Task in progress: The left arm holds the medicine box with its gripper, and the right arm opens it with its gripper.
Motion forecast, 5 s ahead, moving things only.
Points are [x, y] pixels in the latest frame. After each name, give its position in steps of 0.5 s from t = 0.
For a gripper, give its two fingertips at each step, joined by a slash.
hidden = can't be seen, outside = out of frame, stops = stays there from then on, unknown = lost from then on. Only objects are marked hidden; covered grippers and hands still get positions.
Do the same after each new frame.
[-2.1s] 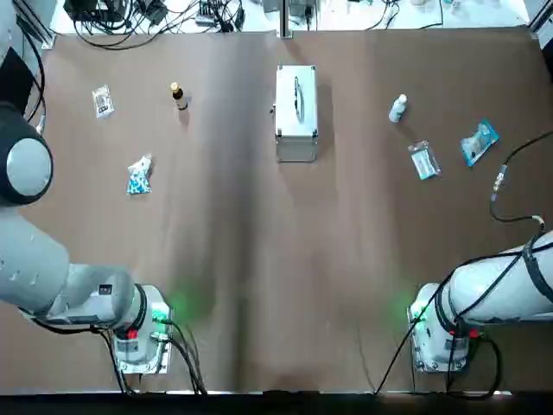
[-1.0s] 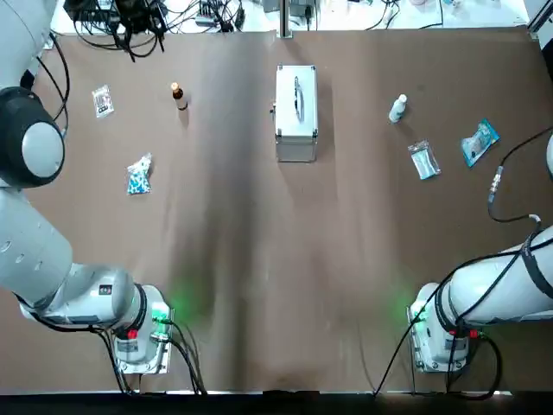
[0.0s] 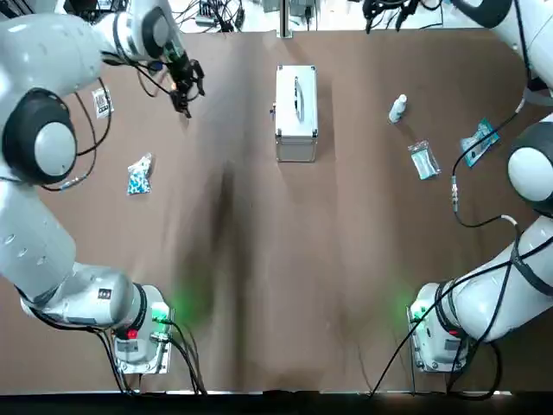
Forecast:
left gripper: [189, 118]/[203, 95] [232, 121]/[237, 97] [256, 123]/[258, 100] [266, 124]/[269, 106] [272, 125]/[274, 111] [274, 122]/[275, 112] stops
right gripper: [367, 33]/[397, 31] [332, 41]/[359, 44] [307, 61]/[327, 65] [298, 75]/[312, 77] [295, 82]/[305, 83] [290, 90]/[301, 89] [290, 93]/[300, 92] [291, 93]/[299, 94] [293, 93]/[300, 94] stops

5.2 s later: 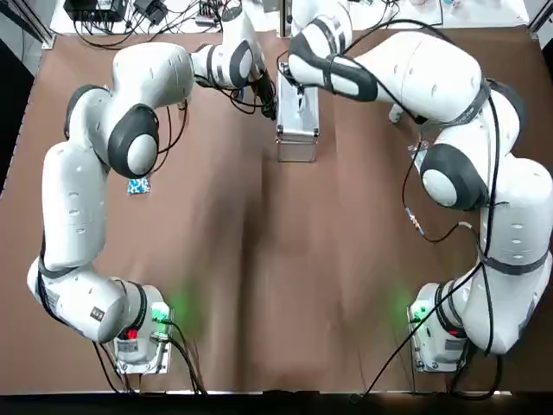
silver medicine box: [297, 112] [300, 106] [302, 105] stops
left gripper: [274, 120]/[276, 113] [274, 119]/[276, 112] [274, 119]/[276, 112] [274, 119]/[276, 112] [275, 118]/[276, 111] [273, 119]/[275, 112] [272, 121]/[274, 111] [268, 121]/[271, 105] [240, 91]/[246, 67] [201, 72]/[218, 50] [168, 63]/[190, 44]
right gripper: [298, 93]/[302, 94] [316, 84]/[321, 85] [332, 83]/[335, 85] [340, 85]/[343, 87] [348, 81]/[354, 86] [351, 72]/[368, 84] outside outside outside outside outside

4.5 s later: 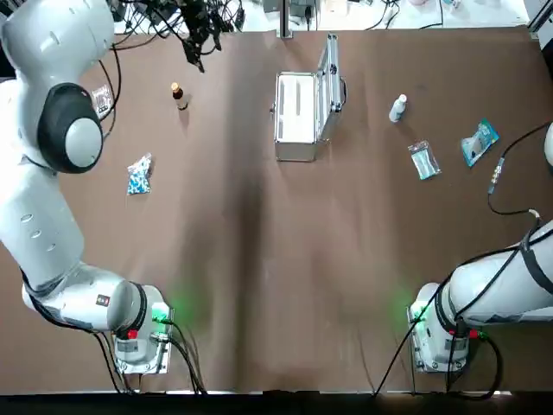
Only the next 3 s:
left gripper: [203, 73]/[219, 50] [170, 64]/[192, 45] [140, 55]/[167, 39] [126, 45]/[153, 31] [113, 35]/[139, 22] [110, 29]/[137, 18] [119, 29]/[146, 17]

